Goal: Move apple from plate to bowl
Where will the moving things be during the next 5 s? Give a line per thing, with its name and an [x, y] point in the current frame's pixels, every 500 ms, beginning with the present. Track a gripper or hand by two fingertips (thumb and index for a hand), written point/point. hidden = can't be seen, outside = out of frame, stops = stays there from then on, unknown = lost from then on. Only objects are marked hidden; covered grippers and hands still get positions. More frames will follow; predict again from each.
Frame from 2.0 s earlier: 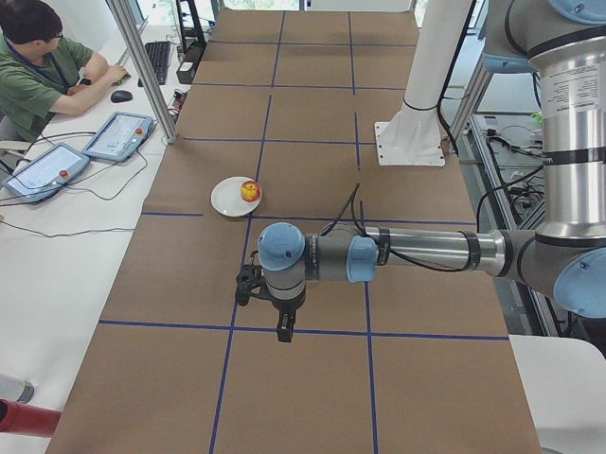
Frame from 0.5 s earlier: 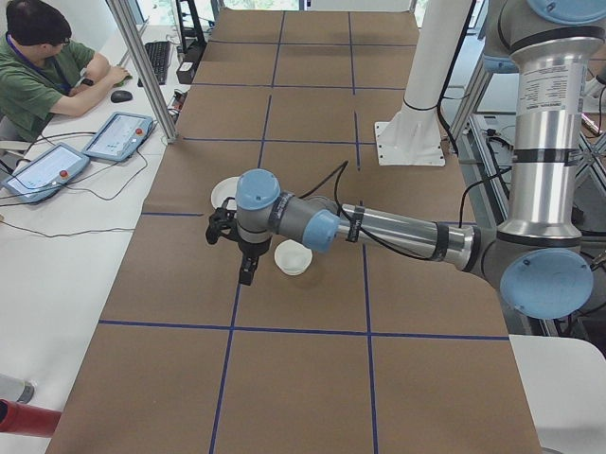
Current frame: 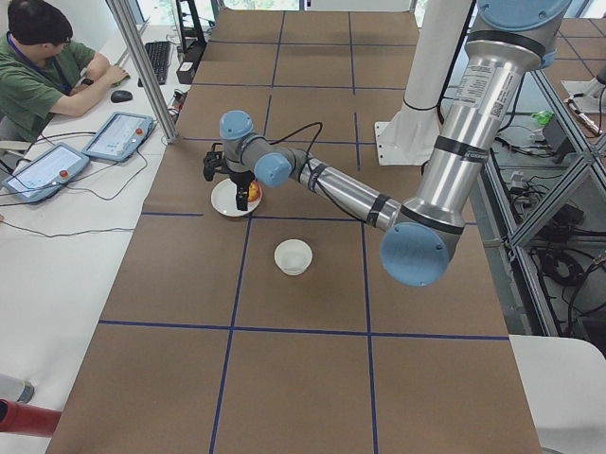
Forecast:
red-yellow apple: [250, 191] [250, 191] [250, 191] [250, 191] [250, 191] [250, 191] [248, 184] [256, 201] [269, 226] [280, 250] [286, 251]
robot's left gripper: [244, 210]/[247, 187] [251, 195]/[252, 175] [249, 198]/[248, 180] [248, 202]/[247, 184] [249, 202]/[248, 184] [250, 200]/[250, 185] [246, 194]/[246, 179] [254, 201]/[258, 185] [275, 242]/[282, 224] [277, 262]/[281, 242] [288, 260]/[292, 242]

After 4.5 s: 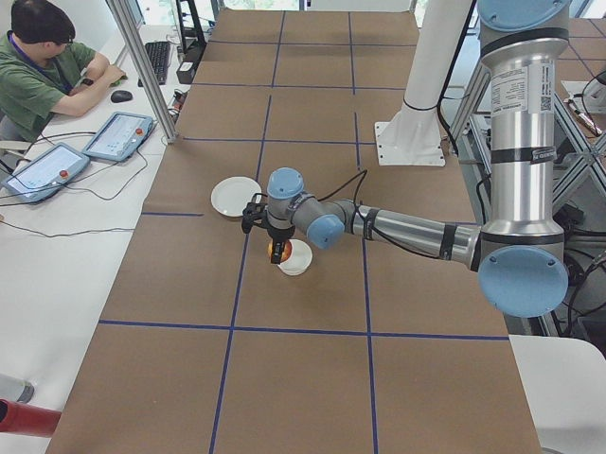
red-yellow apple: [280, 250] [286, 251] [292, 252] [297, 253] [298, 256] [299, 258] [299, 258] [299, 258] hidden hidden hidden
human hand on the right: [118, 66]/[125, 74] [119, 66]/[125, 74] [119, 66]/[126, 74] [119, 66]/[126, 74] [120, 66]/[127, 74] [120, 66]/[128, 73] [112, 62]/[120, 67] [106, 60]/[114, 62] stops
human hand on the left: [73, 89]/[71, 96] [73, 89]/[71, 96] [73, 89]/[71, 96] [73, 89]/[71, 96] [73, 89]/[71, 96] [74, 87]/[73, 93] [87, 68]/[90, 73] [98, 54]/[103, 57] stops
robot's left gripper: [276, 262]/[280, 242] [288, 260]/[291, 242] [293, 262]/[296, 244] [294, 263]/[298, 245] [294, 264]/[298, 246] [293, 264]/[298, 241] [269, 279]/[281, 255] [274, 334]/[286, 303] [292, 346]/[299, 312] stops

